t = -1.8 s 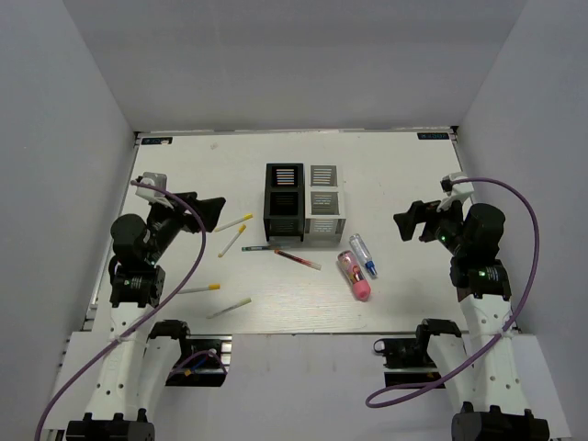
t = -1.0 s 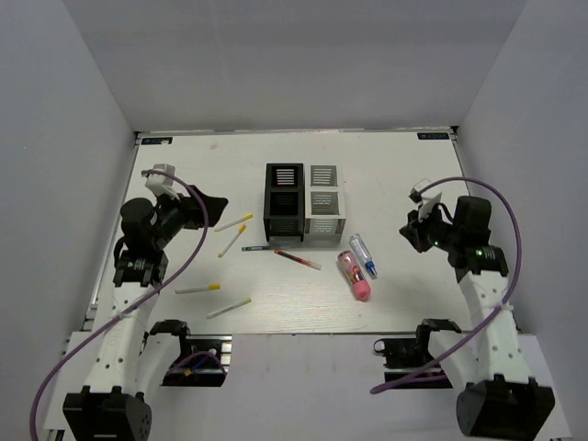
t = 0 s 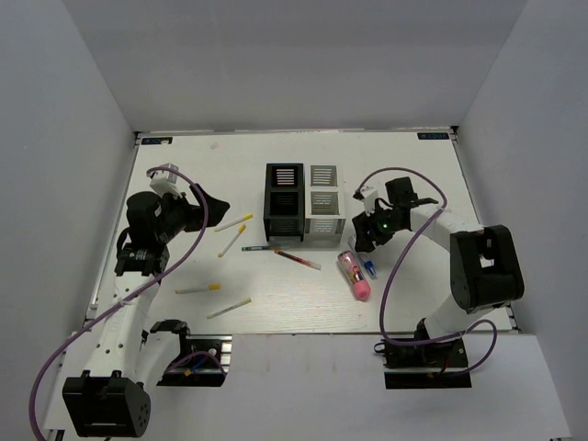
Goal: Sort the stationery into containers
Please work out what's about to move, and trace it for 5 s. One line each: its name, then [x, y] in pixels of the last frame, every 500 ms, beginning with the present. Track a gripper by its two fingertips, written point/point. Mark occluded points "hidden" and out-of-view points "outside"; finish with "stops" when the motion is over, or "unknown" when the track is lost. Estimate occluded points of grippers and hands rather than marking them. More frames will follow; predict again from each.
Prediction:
clear glue bottle with blue cap: [363, 256] [371, 250] [378, 218] [353, 162] [328, 160] [315, 159] [329, 172] stops
robot's left gripper: [204, 207]/[227, 204] [204, 207]/[228, 204] [204, 207]/[228, 204] [205, 207]/[228, 204] [205, 211]/[229, 206] [205, 219]/[228, 211] [198, 209]/[220, 199] [218, 208]/[239, 209] [216, 212]/[234, 219] [220, 222]/[236, 230] [228, 221]/[232, 223]
robot's right gripper: [356, 249]/[368, 240] [358, 245]/[364, 240] [363, 212]/[371, 206] [335, 158]/[341, 149] [310, 146]/[313, 137] [304, 154]/[306, 144] [321, 162]/[325, 144] [353, 181]/[355, 166] [363, 203]/[363, 187] [370, 206]/[370, 190] [372, 213]/[372, 194]

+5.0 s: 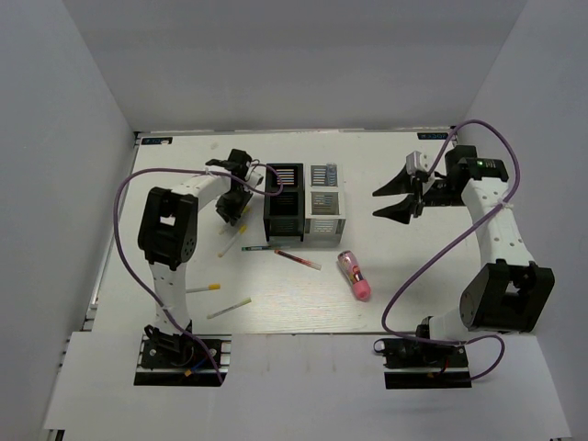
white marker with yellow cap: [234, 220] [231, 211] [236, 180] [260, 157] [278, 165] [289, 178] stops
white marker with yellow cap: [232, 241] [232, 241] [232, 241] [232, 241] [232, 241] [232, 241] [232, 241] [232, 241] [232, 241] [232, 221] [241, 194]
robot's left gripper: [227, 221]/[232, 224] [226, 217]/[229, 218] [230, 185]/[233, 186] [262, 154]/[265, 155] [280, 159]/[282, 160] [280, 161]/[292, 163] [256, 145]/[282, 153] [222, 233]/[242, 237] [229, 234]/[242, 237] [232, 236]/[234, 237] [241, 175]/[243, 175]
robot's right gripper: [372, 212]/[372, 194] [371, 224]/[371, 193] [371, 225]/[371, 195] [371, 227]/[371, 197] [370, 227]/[370, 197] [371, 228]/[370, 199] [371, 225]/[371, 207] [370, 220]/[370, 212] [370, 224]/[369, 214] [370, 225]/[369, 215] [368, 225]/[368, 223]

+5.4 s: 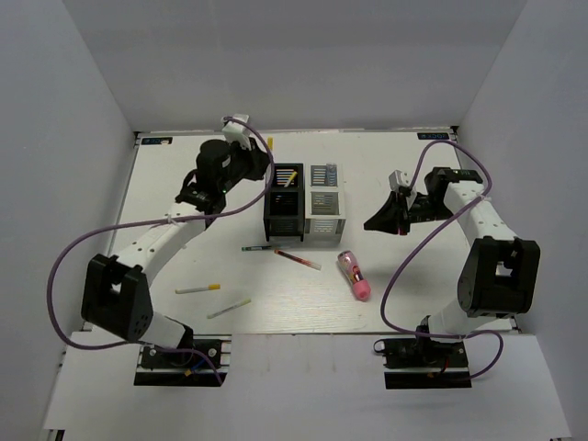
white marker with yellow cap: [269, 160] [279, 154] [288, 176] stops
white marker with pale yellow cap: [230, 308] [230, 308] [230, 308] [230, 308] [230, 308] [230, 308] [230, 308] [230, 308] [231, 301] [237, 272] [257, 210]
robot's left gripper: [268, 155]/[270, 155] [277, 145]/[279, 145] [269, 146]/[294, 150] [222, 147]/[254, 154] [169, 217]/[201, 212] [153, 230]/[184, 220] [152, 231]/[183, 221] [150, 232]/[181, 221] [149, 232]/[179, 222] stops
robot's right gripper: [363, 227]/[363, 225] [363, 230]/[362, 224] [360, 240]/[357, 220] [335, 252]/[327, 232] [282, 295]/[273, 282] [245, 305]/[235, 288] [235, 315]/[227, 302] [229, 312]/[225, 307] [231, 309]/[230, 306] [234, 275]/[234, 272] [258, 203]/[258, 200]

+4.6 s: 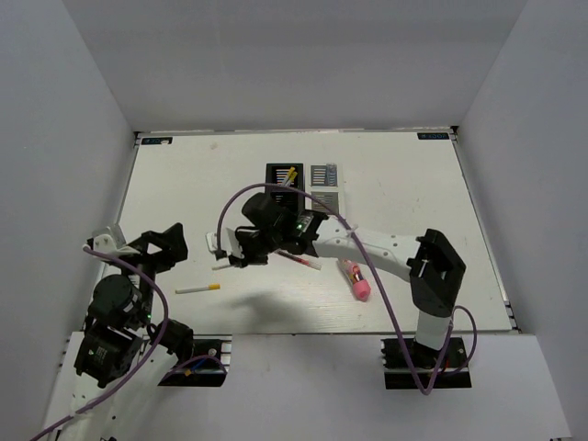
white marker with pale yellow cap: [237, 263] [263, 196] [278, 158] [279, 163] [281, 177] [283, 183] [283, 184] hidden hidden hidden [275, 186]
robot's left gripper: [147, 233]/[177, 222] [147, 233]/[178, 222] [155, 230]/[186, 220] [156, 228]/[187, 219] [156, 228]/[187, 220] [157, 228]/[188, 219] [204, 233]/[235, 229] [177, 210]/[210, 205] [167, 219]/[199, 212] [170, 219]/[201, 211] [149, 224]/[175, 217]
robot's right gripper: [235, 264]/[234, 261] [270, 179]/[271, 176] [274, 156]/[274, 154] [275, 166]/[275, 164] [275, 170]/[275, 166] [276, 173]/[275, 164] [305, 143]/[308, 127] [300, 241]/[294, 214] [271, 241]/[266, 215] [259, 256]/[254, 237] [231, 301]/[224, 279]

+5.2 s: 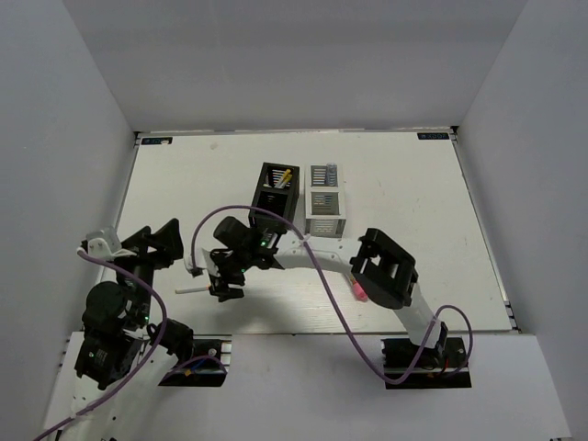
white marker with yellow cap: [198, 289] [198, 289] [198, 289] [207, 288] [211, 255] [237, 189] [267, 155] [277, 161] [273, 165] [264, 167] [267, 171]
robot's left gripper: [149, 225]/[175, 217] [143, 228]/[168, 221] [139, 230]/[165, 222] [136, 231]/[162, 224] [133, 233]/[159, 226] [133, 233]/[158, 226] [133, 233]/[159, 225] [138, 230]/[164, 223] stops
robot's right gripper: [219, 301]/[213, 279] [196, 302]/[192, 281] [193, 294]/[192, 287] [197, 292]/[196, 289] [204, 257]/[204, 255] [225, 191]/[225, 189] [267, 143]/[267, 141] [274, 162]/[273, 161] [270, 163]/[269, 162] [259, 165]/[259, 163] [262, 169]/[261, 167]

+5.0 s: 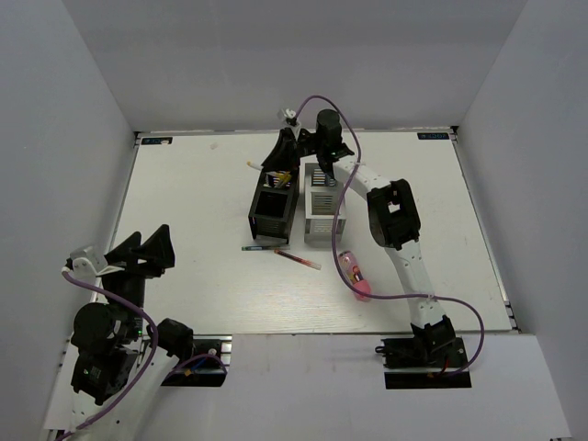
white marker with yellow cap: [266, 171] [280, 181] [280, 183] [280, 183] [280, 183] [280, 183] [280, 183] [282, 183] stops
robot's left gripper: [138, 230]/[165, 223] [138, 230]/[165, 223] [161, 218]/[179, 215] [218, 199]/[243, 193] [234, 194]/[238, 193] [238, 208]/[241, 208] [244, 208]/[247, 207] [250, 209]/[254, 209] [256, 208]/[259, 207] [260, 206]/[263, 206] [262, 204]/[264, 203]
robot's right gripper: [262, 169]/[261, 167] [265, 173]/[262, 165] [271, 155]/[271, 155] [324, 169]/[338, 147] [364, 179]/[364, 179] [367, 186]/[367, 186] [367, 187]/[367, 187] stops

